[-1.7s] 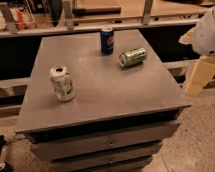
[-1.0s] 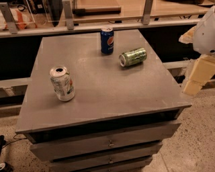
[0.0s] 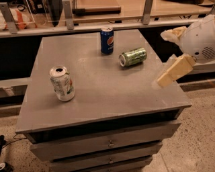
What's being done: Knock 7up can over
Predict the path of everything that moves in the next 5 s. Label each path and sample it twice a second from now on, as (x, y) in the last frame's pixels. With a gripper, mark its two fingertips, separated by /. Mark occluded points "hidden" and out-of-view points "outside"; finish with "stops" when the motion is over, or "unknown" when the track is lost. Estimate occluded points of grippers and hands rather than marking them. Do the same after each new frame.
white 7up can: (62, 84) (62, 84) (62, 84) (62, 84) (62, 84) (62, 84) (62, 84) (62, 84) (62, 84) (62, 84) (56, 88)
robot gripper: (154, 86)/(162, 35) (139, 83)/(148, 33) (129, 82)/(141, 34) (115, 84)/(131, 37) (90, 89)/(110, 44) (75, 91)/(98, 48) (61, 93)/(86, 53) (49, 95)/(75, 56) (43, 99)/(70, 60) (41, 100)/(64, 66) (42, 96)/(56, 75)

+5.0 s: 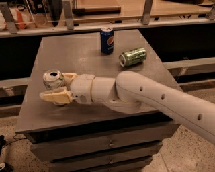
white 7up can: (56, 88) (58, 84) (62, 73) (70, 62) (80, 59) (87, 59) (89, 61) (88, 65) (87, 70) (87, 75) (86, 80)
robot gripper: (42, 96)/(56, 75) (44, 90)/(57, 72) (50, 80)/(60, 62) (59, 71)/(67, 53) (72, 71)/(76, 52) (81, 72)/(82, 53) (85, 74)/(85, 55) (86, 78)/(86, 58) (86, 83)/(86, 64) (86, 88)/(86, 69) (86, 92)/(85, 74)

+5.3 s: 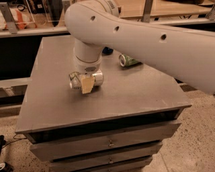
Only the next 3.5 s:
white 7up can: (86, 80) (86, 78) (86, 76) (83, 83) (82, 84) (82, 84) (82, 84) (84, 85)
robot gripper: (86, 92)/(85, 74) (85, 91)/(85, 73) (85, 90)/(85, 72) (88, 96)/(85, 66) (93, 95)/(91, 60) (100, 89)/(100, 54) (106, 83)/(108, 49) (109, 79)/(114, 45)

